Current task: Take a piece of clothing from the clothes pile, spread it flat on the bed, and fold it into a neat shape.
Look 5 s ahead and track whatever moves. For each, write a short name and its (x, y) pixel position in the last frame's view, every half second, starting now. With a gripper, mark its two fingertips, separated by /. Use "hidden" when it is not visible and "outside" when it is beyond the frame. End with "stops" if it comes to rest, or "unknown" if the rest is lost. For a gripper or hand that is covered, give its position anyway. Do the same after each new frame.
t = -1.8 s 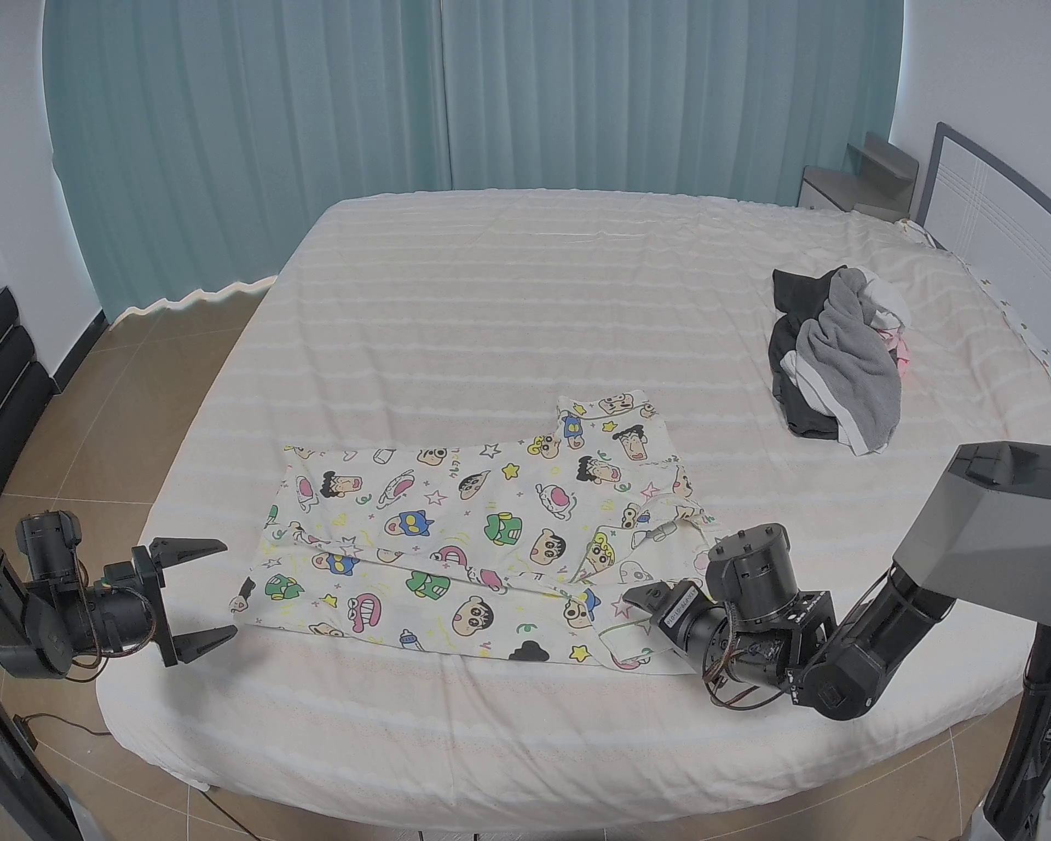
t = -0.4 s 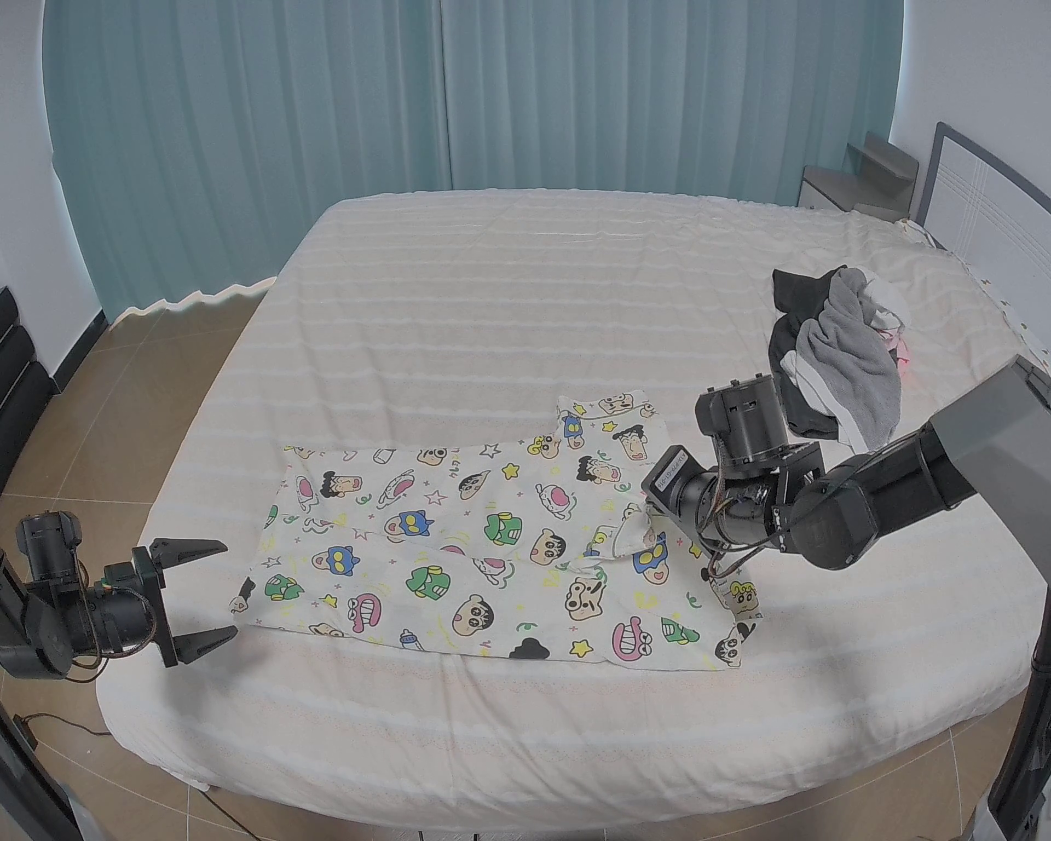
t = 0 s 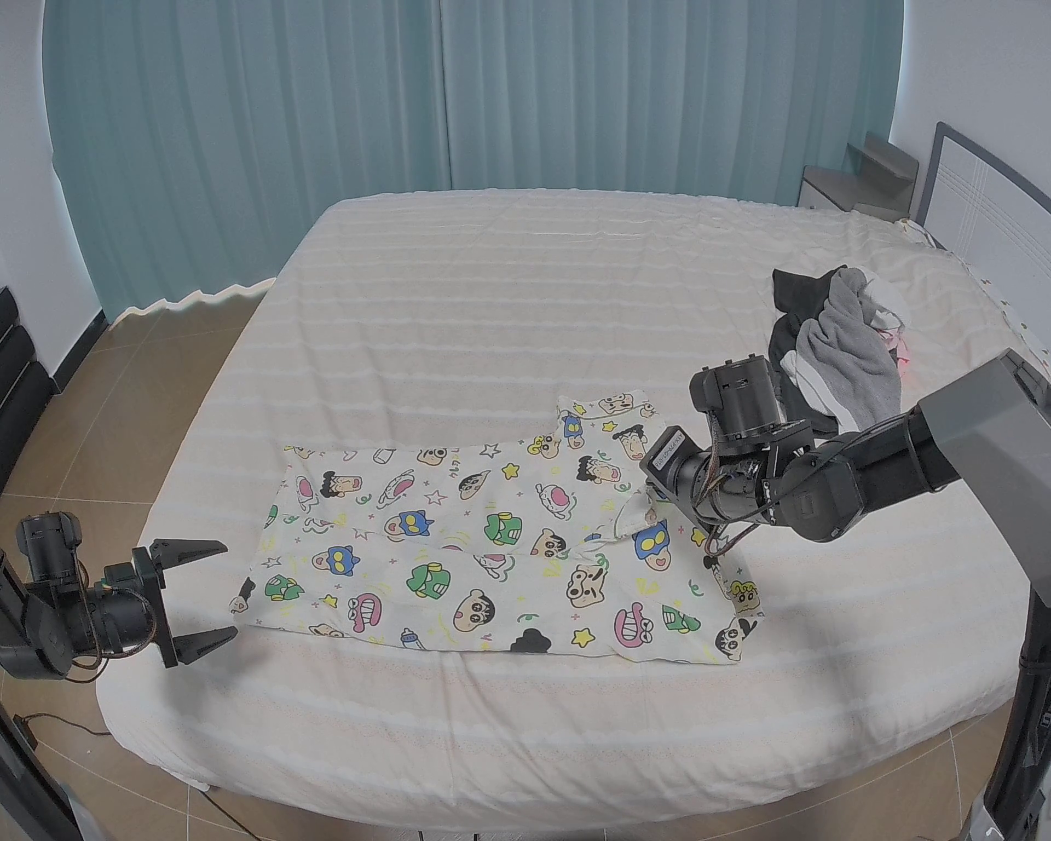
white cartoon-print shirt: (507, 544) (507, 539) (507, 542) (507, 544) (507, 545) (508, 546) (509, 547) (509, 547) (509, 547) (509, 556) (509, 572)
robot's right gripper: (649, 471)/(651, 474) (646, 457)/(648, 460) (645, 485)/(648, 488) (652, 551)/(655, 553) (651, 605)/(654, 608) (643, 641)/(646, 643) (618, 639)/(670, 667) (627, 614)/(700, 658) (626, 598)/(693, 642) (640, 579)/(706, 628) (718, 512)/(771, 567)

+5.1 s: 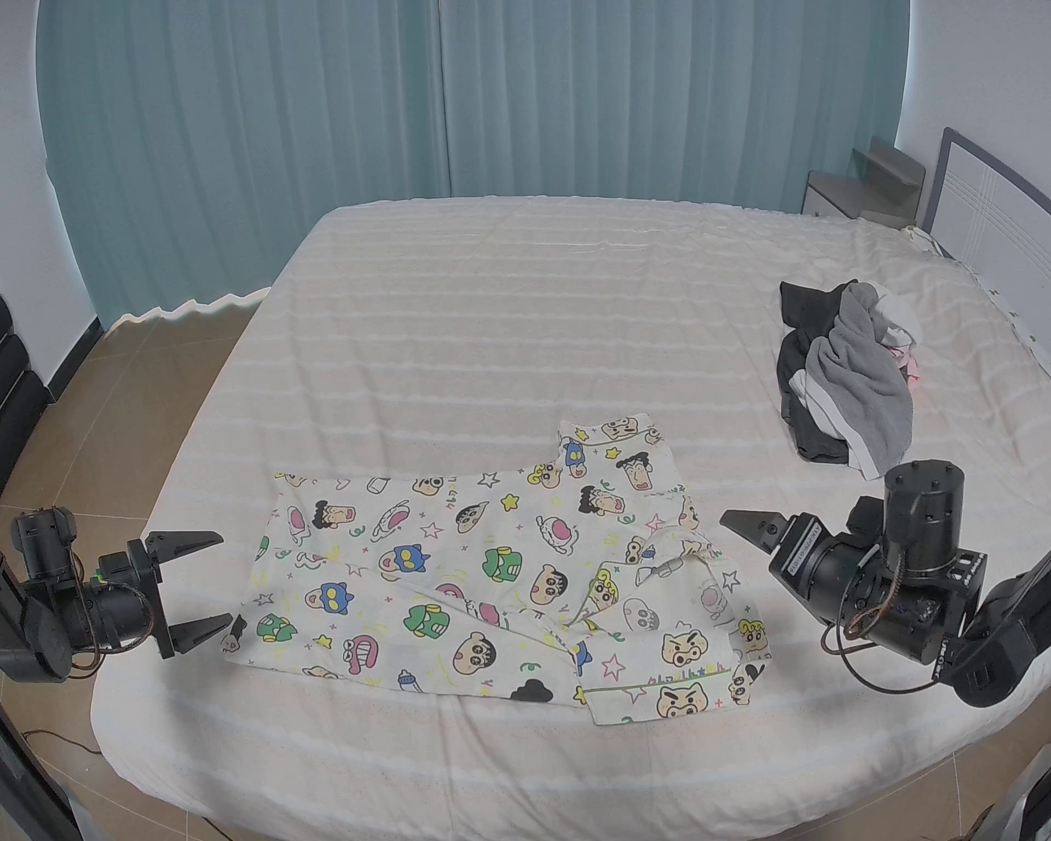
white cartoon-print shirt: (509, 583) (511, 611) (511, 611) (511, 611) (511, 611) (511, 611) (510, 612) (508, 614) stops
robot's left gripper: (225, 614)/(213, 539) (207, 591)/(221, 543) (225, 572)/(267, 566) (243, 585)/(288, 585) (250, 598)/(294, 600) (255, 600)/(298, 601) (273, 614)/(277, 613) (262, 625)/(264, 624) (242, 642)/(244, 642) (237, 647)/(239, 647) (221, 649)/(258, 652)
robot's right gripper: (728, 510)/(777, 563) (747, 538)/(792, 585) (745, 547)/(790, 592) (738, 558)/(785, 601) (736, 563)/(783, 606) (734, 566)/(782, 608) (731, 570)/(779, 612) (731, 571)/(779, 612) (731, 574)/(779, 615) (731, 575)/(779, 615) (718, 588)/(770, 620)

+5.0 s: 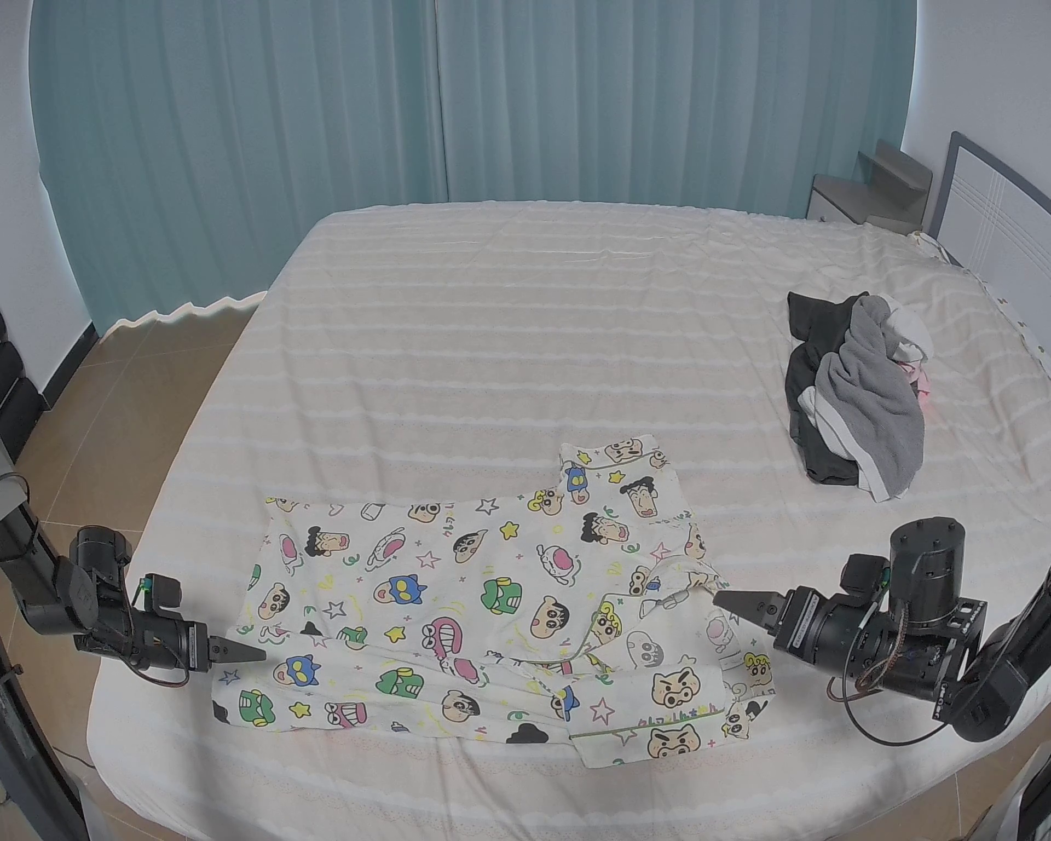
white cartoon-print shirt: (502, 618) (502, 618) (502, 618) (502, 618) (503, 616) (504, 615) (505, 623) (506, 642) (507, 644) (508, 626) (520, 628)
robot's left gripper: (221, 649)/(258, 652) (217, 640)/(247, 626) (226, 666)/(243, 647) (225, 670)/(242, 653) (227, 675)/(244, 658) (225, 675)/(242, 657) (224, 670)/(241, 653) (223, 671)/(240, 655) (225, 676)/(242, 663) (225, 673)/(242, 660) (219, 667)/(234, 646)
robot's right gripper: (718, 588)/(770, 620) (677, 653)/(733, 652) (656, 665)/(710, 662) (664, 668)/(679, 666) (674, 641)/(677, 641) (680, 626)/(682, 626) (668, 615)/(720, 614) (708, 608)/(760, 609) stops

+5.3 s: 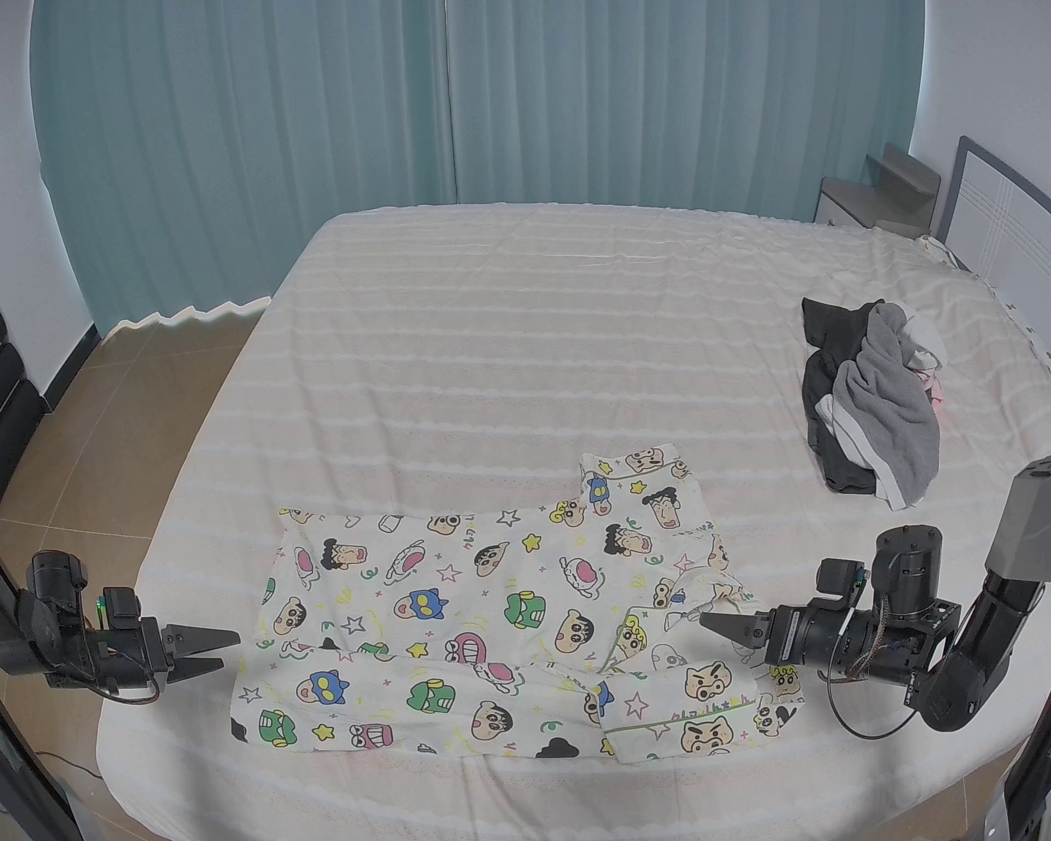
robot's left gripper: (217, 660)/(231, 637) (213, 643)/(229, 624) (218, 532)/(260, 516) (267, 519)/(316, 504) (284, 531)/(330, 519) (304, 525)/(307, 524) (303, 526)/(305, 525) (310, 522)/(313, 522) (308, 518)/(310, 517) (298, 501)/(300, 501) (278, 481)/(280, 480)
robot's right gripper: (703, 608)/(755, 608) (704, 603)/(756, 603) (706, 599)/(758, 600) (692, 613)/(746, 610) (681, 591)/(735, 591) (664, 510)/(726, 524) (652, 472)/(714, 489) (633, 479)/(690, 494) (657, 478)/(660, 479) (674, 456)/(677, 458) (682, 449)/(685, 451)

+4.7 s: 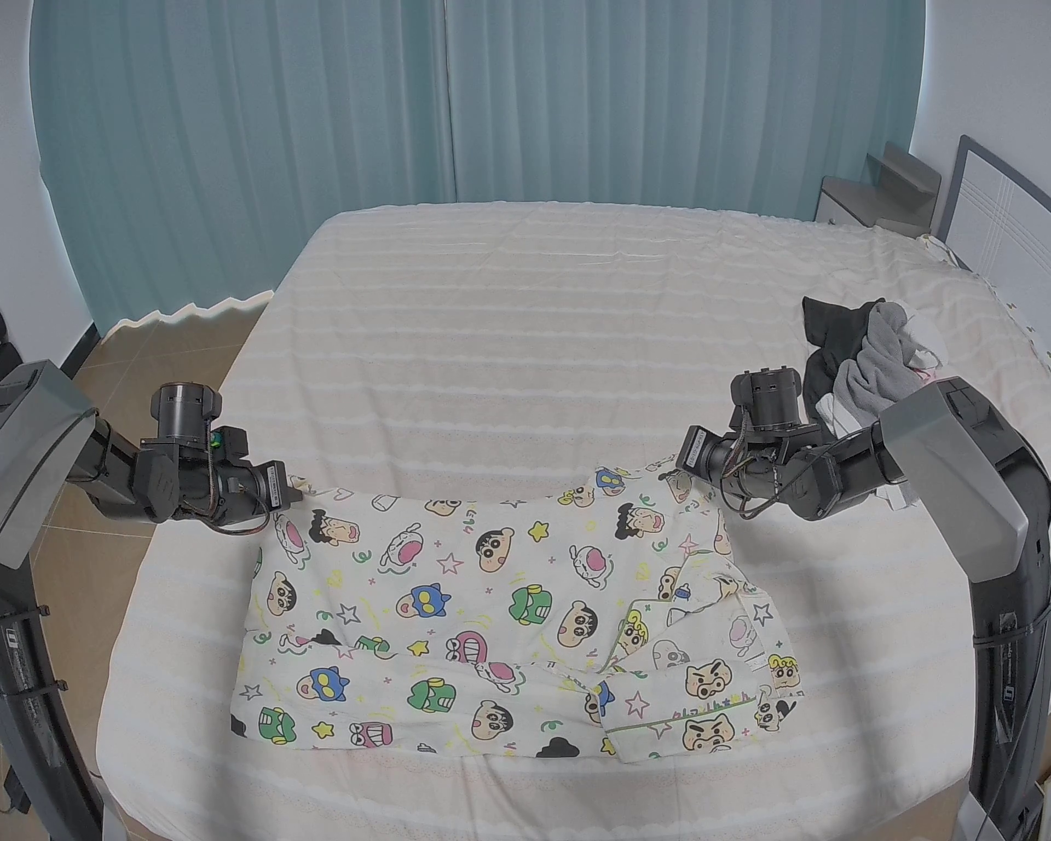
white cartoon-print shirt: (522, 621) (517, 616) (516, 618) (516, 623) (516, 637) (517, 655) (519, 665) stops
robot's left gripper: (291, 493)/(294, 492) (272, 481)/(275, 480) (264, 480)/(267, 480) (256, 496)/(259, 495) (253, 517)/(255, 517) (250, 558)/(253, 558) (257, 591)/(260, 592) (267, 628)/(270, 628) (250, 625)/(301, 630) (240, 630)/(286, 616) (227, 605)/(239, 550)
robot's right gripper: (682, 451)/(684, 453) (678, 448)/(681, 450) (675, 449)/(678, 451) (681, 472)/(684, 473) (690, 505)/(693, 507) (698, 547)/(700, 548) (703, 598)/(706, 599) (711, 636)/(714, 637) (697, 636)/(736, 643) (701, 616)/(757, 630) (706, 555)/(759, 578)

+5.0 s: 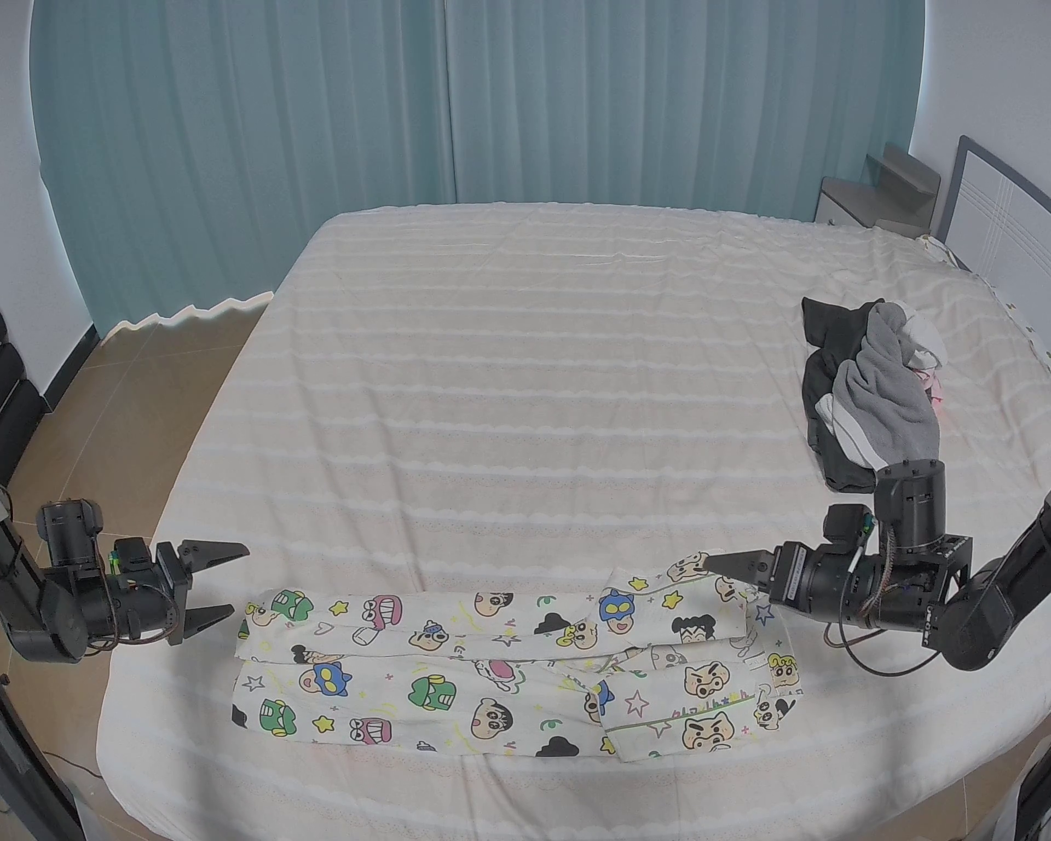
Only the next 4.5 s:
robot's left gripper: (227, 605)/(239, 550) (220, 607)/(220, 549) (223, 622)/(223, 565) (220, 618)/(225, 566) (235, 622)/(255, 558) (247, 606)/(273, 538) (259, 621)/(298, 564) (278, 599)/(280, 597) (272, 563)/(274, 561) (268, 541)/(270, 539)
robot's right gripper: (706, 555)/(759, 578) (621, 534)/(683, 556) (623, 608)/(688, 623) (643, 578)/(707, 598) (764, 555)/(815, 589) (831, 572)/(867, 610) (838, 573)/(870, 608) stops

